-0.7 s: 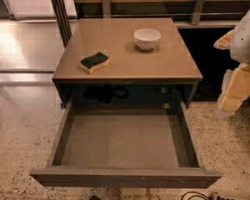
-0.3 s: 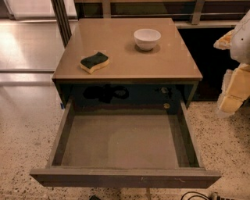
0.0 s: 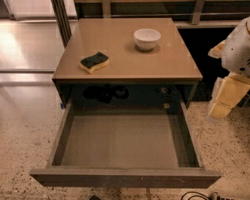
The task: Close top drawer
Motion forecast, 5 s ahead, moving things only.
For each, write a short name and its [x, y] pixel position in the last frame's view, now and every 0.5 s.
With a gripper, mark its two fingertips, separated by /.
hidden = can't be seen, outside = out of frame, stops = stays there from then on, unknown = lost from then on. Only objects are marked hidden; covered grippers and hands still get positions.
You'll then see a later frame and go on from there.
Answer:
grey top drawer: [126, 143] [126, 143] [126, 143] [126, 143] [126, 143] [126, 143] [126, 143] [126, 143] [126, 143] [126, 141] [126, 137]
robot gripper with yellow fingers: [212, 120]/[209, 54] [176, 145]/[186, 77] [161, 159]/[175, 91] [155, 172]/[171, 105] [148, 195]/[169, 129] [145, 192]/[162, 143] [142, 188]/[156, 158] [146, 178]/[149, 171] [145, 182]/[147, 177] [144, 185]/[146, 180] [142, 177]/[144, 173]

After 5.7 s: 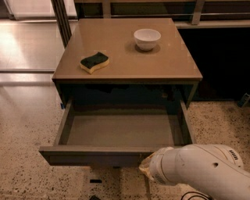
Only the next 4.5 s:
grey top drawer: [126, 130] [126, 128] [126, 122] [126, 117] [126, 117] [126, 110] [127, 108] [127, 108] [127, 105] [127, 102]
robot gripper with yellow fingers: [139, 168]/[141, 163] [138, 160]/[140, 156] [139, 150]/[141, 146] [140, 142]/[142, 139] [139, 139]/[141, 136] [140, 133]/[142, 130] [142, 128]/[144, 125] [144, 124]/[147, 121] [146, 118]/[149, 115] [149, 114]/[151, 111]

